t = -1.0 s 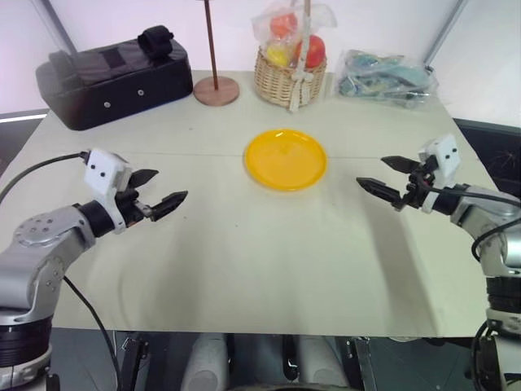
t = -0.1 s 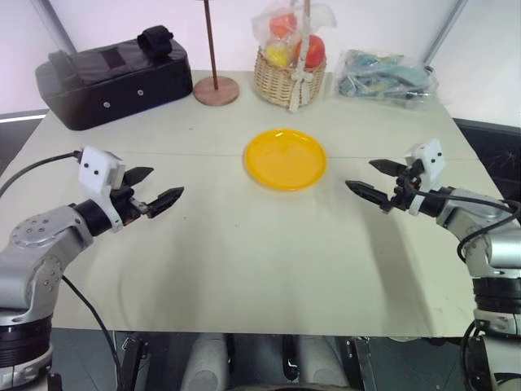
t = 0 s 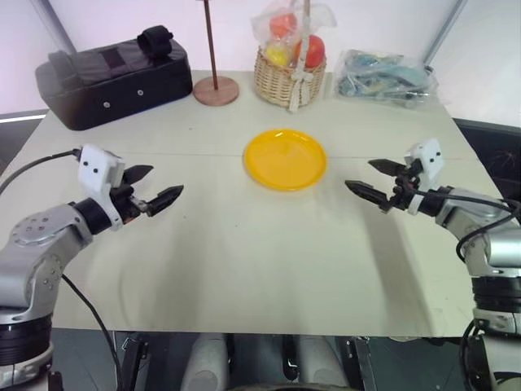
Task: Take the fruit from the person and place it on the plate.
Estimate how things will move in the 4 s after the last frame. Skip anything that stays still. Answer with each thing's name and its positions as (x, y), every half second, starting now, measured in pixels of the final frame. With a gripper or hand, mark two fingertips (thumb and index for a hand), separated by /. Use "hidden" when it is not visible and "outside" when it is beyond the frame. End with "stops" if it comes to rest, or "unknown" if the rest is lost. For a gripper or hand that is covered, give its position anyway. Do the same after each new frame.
yellow toy fruit piece: hidden (516, 151) (333, 99) (331, 112) (342, 112) (348, 116) (321, 133) (294, 149) (283, 156)
left gripper: (184, 186)/(154, 167) (179, 179)/(148, 160) (183, 180)/(152, 161) (191, 145)/(168, 116) (206, 159)/(187, 130) (205, 172)/(186, 145) (203, 179)/(182, 153) (202, 186)/(178, 161) (201, 189)/(177, 164)
right gripper: (344, 182)/(367, 162) (341, 178)/(365, 160) (339, 177)/(363, 158) (337, 175)/(361, 156) (322, 130)/(355, 124) (330, 110)/(364, 107) (303, 125)/(334, 120) (275, 140)/(305, 134) (265, 145)/(294, 139)
person's hand: outside (513, 138)/(500, 145) (338, 88)/(327, 82) (335, 100)/(314, 106) (348, 100)/(321, 108) (353, 106)/(322, 113) (416, 137)/(401, 144) (480, 168)/(480, 175) (508, 182)/(515, 190)

